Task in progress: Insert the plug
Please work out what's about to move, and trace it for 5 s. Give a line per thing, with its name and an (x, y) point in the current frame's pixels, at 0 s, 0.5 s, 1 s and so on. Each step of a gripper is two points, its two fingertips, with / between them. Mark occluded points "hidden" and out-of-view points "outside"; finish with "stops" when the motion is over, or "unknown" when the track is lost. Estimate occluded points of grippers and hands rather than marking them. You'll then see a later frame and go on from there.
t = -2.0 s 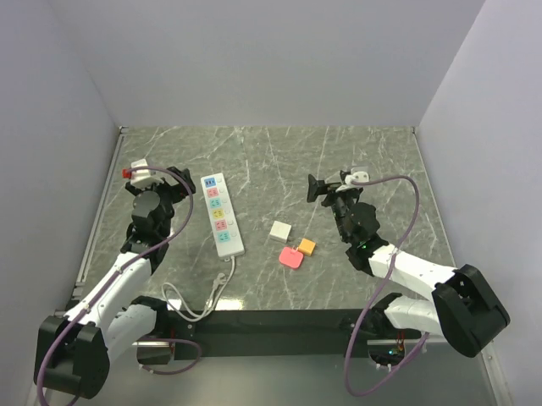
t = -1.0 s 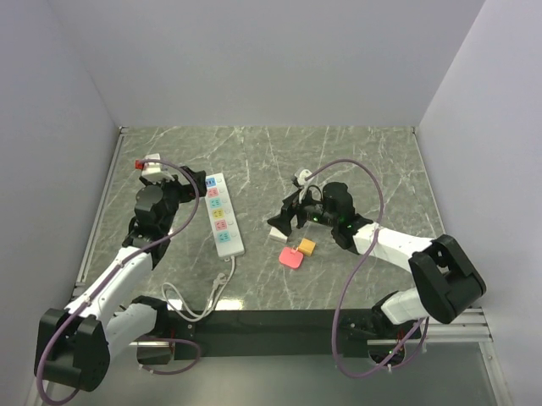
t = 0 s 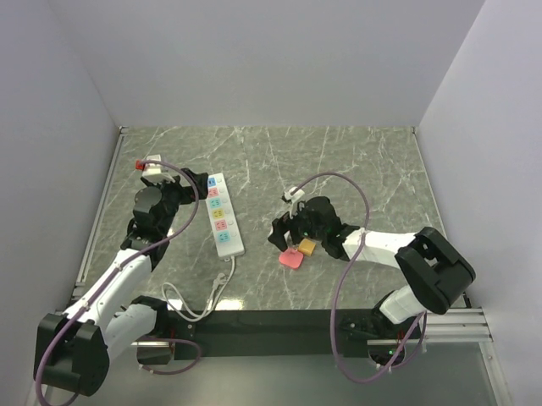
white cube plug: (280, 231) (280, 231) (275, 234) (267, 242) (266, 207) (266, 191) (269, 198) (271, 200) (262, 208) (262, 224) (262, 226)
robot's left gripper: (179, 177)/(206, 173) (177, 175)/(204, 172) (178, 175)/(205, 172) (179, 175)/(206, 173) (210, 180)/(231, 184) (246, 191)/(259, 200) (260, 194)/(265, 199) (265, 194)/(268, 198) (257, 202)/(260, 209) (260, 218)/(262, 226) (262, 221)/(263, 229)
robot's right gripper: (269, 238)/(286, 222) (273, 241)/(291, 227) (272, 242)/(285, 230) (265, 250)/(277, 237) (261, 211)/(276, 198) (261, 202)/(276, 188) (262, 209)/(277, 194) (264, 221)/(281, 198) (278, 217)/(290, 189) (271, 230)/(270, 205) (263, 229)/(262, 208)

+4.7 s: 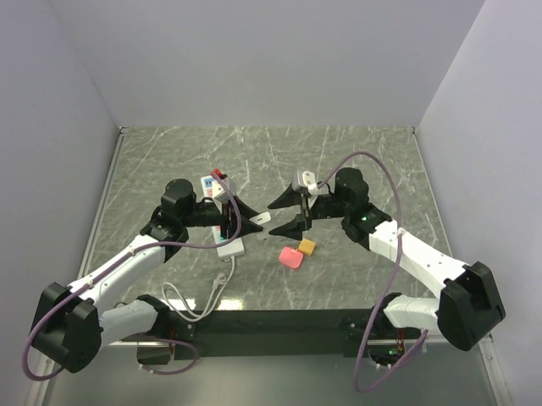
white power strip: (223, 216) (223, 216) (223, 216) (223, 216) (223, 216) (223, 216) (223, 216) (227, 219) (240, 228) (253, 236) (255, 238)
white cube plug: (262, 225) (263, 227) (262, 226) (266, 217) (276, 202) stops
robot's left gripper: (261, 219)/(262, 227) (262, 220)/(263, 229) (260, 218)/(262, 227) (258, 209)/(263, 226) (226, 182)/(247, 192) (202, 187)/(228, 183) (203, 195)/(229, 191) (205, 199)/(229, 195) (222, 200)/(244, 199) (247, 217)/(266, 221) (242, 216)/(264, 222)
robot's right gripper: (269, 231)/(267, 207) (262, 229)/(260, 211) (263, 231)/(262, 214) (263, 226)/(262, 216) (278, 203)/(281, 195) (281, 202)/(284, 194) (281, 204)/(285, 195) stops

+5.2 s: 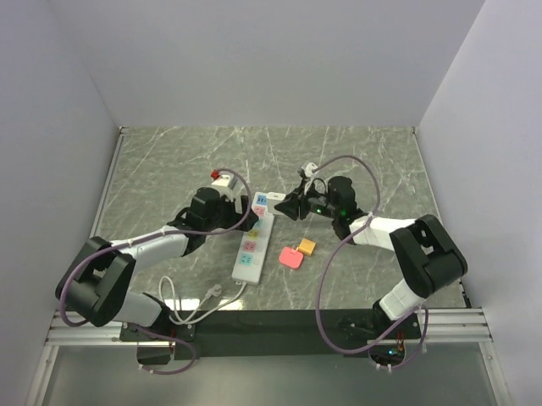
white power strip: (255, 238) (255, 238) (259, 239) (262, 240) (266, 242) (269, 244) stops
white cube plug: (276, 203) (263, 197) (271, 200) (280, 203) (288, 205) (291, 215) (287, 215) (286, 213) (287, 211) (287, 215) (289, 217)
robot's left gripper: (235, 213)/(257, 217) (234, 211)/(255, 214) (241, 219)/(261, 223) (251, 218)/(272, 226) (266, 221)/(283, 234) (263, 222)/(279, 238) (253, 216)/(270, 228) (253, 216)/(270, 228) (254, 217)/(270, 229) (254, 216)/(271, 226) (265, 200)/(281, 208)
robot's right gripper: (275, 206)/(280, 199) (263, 200)/(267, 193) (265, 204)/(270, 199) (276, 209)/(282, 204) (285, 209)/(292, 204) (284, 219)/(292, 214) (283, 220)/(290, 215) (284, 217)/(291, 212) (283, 216)/(290, 210) (283, 218)/(290, 212) (285, 220)/(291, 214)

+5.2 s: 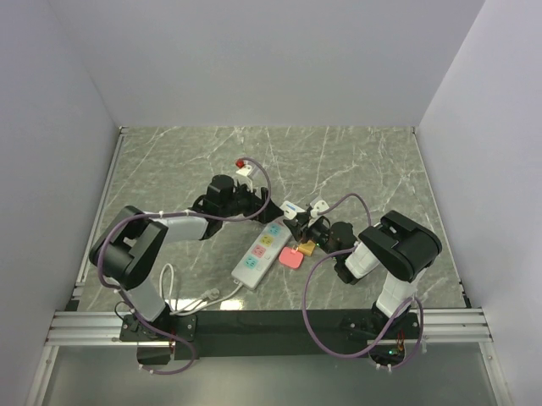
white power strip: (269, 244) (269, 244) (267, 242) (263, 240) (259, 238) (251, 233) (247, 231) (243, 228) (243, 224) (253, 217) (263, 215)
white cube plug: (290, 218) (290, 219) (290, 220) (289, 220) (285, 217) (278, 211) (273, 208) (269, 205) (269, 201) (278, 191) (288, 192)
robot's left gripper: (266, 204)/(283, 212) (269, 203)/(285, 210) (271, 203)/(287, 210) (273, 206)/(288, 214) (267, 203)/(281, 208) (260, 199)/(274, 204) (257, 197)/(269, 200) (254, 196)/(266, 199) (246, 195)/(263, 198) (236, 209)/(256, 213) (237, 215)/(256, 219)
robot's right gripper: (284, 220)/(291, 214) (284, 221)/(291, 215) (284, 222)/(291, 216) (283, 223)/(291, 218) (277, 218)/(285, 212) (271, 213)/(278, 208) (267, 210)/(274, 205) (263, 209)/(271, 203) (263, 206)/(270, 201) (280, 195)/(288, 192) (281, 197)/(300, 190)

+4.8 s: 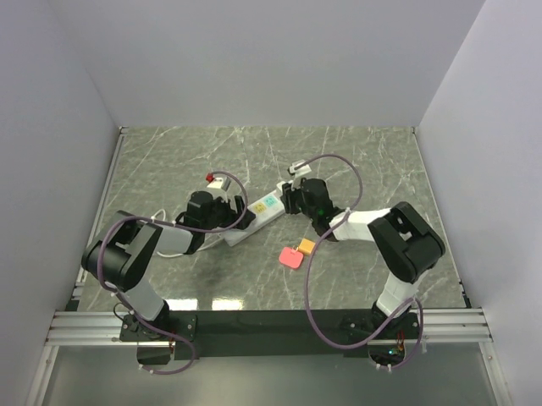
white power strip: (259, 215) (269, 217) (273, 221) stops
robot's left gripper: (235, 212)/(255, 215) (240, 217)/(258, 222) (252, 227)/(269, 233) (253, 226)/(271, 234) (254, 226)/(272, 233) (254, 226)/(272, 233) (268, 223)/(281, 231) (266, 238)/(277, 248) (272, 234)/(282, 245) (279, 234)/(287, 243) (280, 234)/(288, 241)
robot's right gripper: (282, 197)/(291, 193) (284, 189)/(309, 183) (297, 227)/(322, 225) (300, 238)/(318, 238) (294, 244)/(313, 244) (291, 238)/(307, 236) (281, 240)/(294, 233) (280, 230)/(293, 224) (276, 227)/(289, 222) stops

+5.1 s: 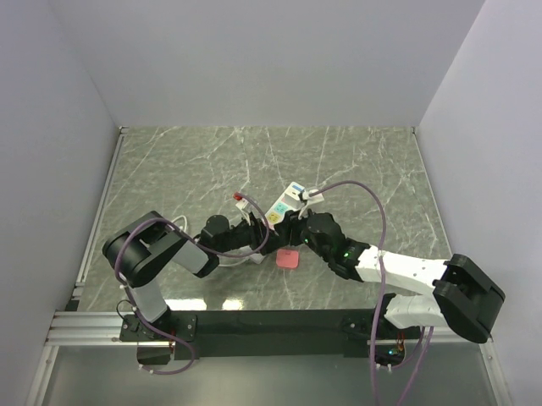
white cube plug: (293, 197) (293, 197) (293, 197) (293, 197) (293, 197) (293, 197) (293, 197) (293, 197) (293, 197) (291, 196) (280, 191)
orange cube plug: hidden hidden (284, 226) (278, 216) (277, 221) (271, 226) (278, 209) (300, 191) (304, 196) (304, 197) (295, 184)
robot's left gripper: (280, 234)/(288, 241) (285, 238)/(288, 240) (285, 231)/(288, 234) (283, 220)/(284, 226) (283, 226)/(284, 232) (284, 231)/(285, 240) (279, 224)/(283, 240) (243, 216)/(260, 223) (228, 224)/(247, 225) (227, 223)/(246, 223) (238, 223)/(256, 224)
robot's right gripper: (275, 226)/(287, 222) (275, 226)/(287, 223) (282, 211)/(301, 202) (280, 224)/(287, 205) (280, 228)/(281, 217) (276, 230)/(276, 221) (281, 213)/(283, 205) (301, 190)/(307, 186) (310, 202)/(318, 201) (306, 196)/(314, 195) (291, 182)/(299, 182)

